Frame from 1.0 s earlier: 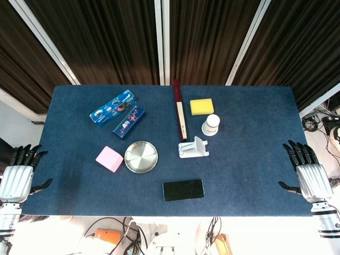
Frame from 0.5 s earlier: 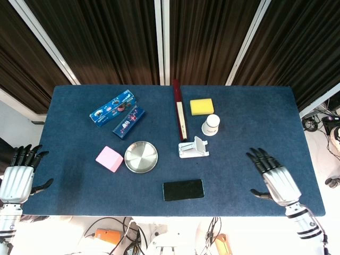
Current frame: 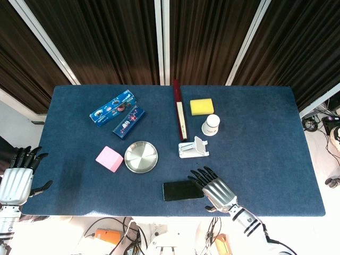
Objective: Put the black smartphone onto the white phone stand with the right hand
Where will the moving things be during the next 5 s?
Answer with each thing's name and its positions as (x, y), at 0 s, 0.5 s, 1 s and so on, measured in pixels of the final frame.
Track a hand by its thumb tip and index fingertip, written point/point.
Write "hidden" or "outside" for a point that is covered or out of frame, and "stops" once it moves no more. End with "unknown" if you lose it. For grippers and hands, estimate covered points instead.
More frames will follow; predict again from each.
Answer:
black smartphone: (183, 190) (183, 190) (183, 190) (183, 189) (180, 188) (178, 184) (182, 177) (195, 161) (206, 138) (195, 139) (194, 138)
right robot hand: (205, 207)/(188, 177) (188, 205)/(173, 178) (179, 203)/(167, 178) (176, 200)/(165, 178) (173, 199)/(163, 176) (172, 196)/(161, 174) (177, 190)/(165, 168) (190, 174)/(181, 148) (202, 150)/(198, 122) (192, 150)/(185, 125) (190, 149)/(183, 124)

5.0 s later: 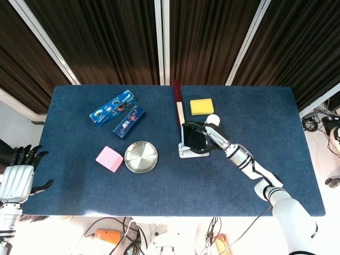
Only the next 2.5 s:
right robot hand: (190, 149)/(183, 124) (193, 149)/(188, 123) (193, 150)/(189, 124) (193, 152)/(188, 126) (196, 153)/(191, 125) (206, 152)/(200, 121)

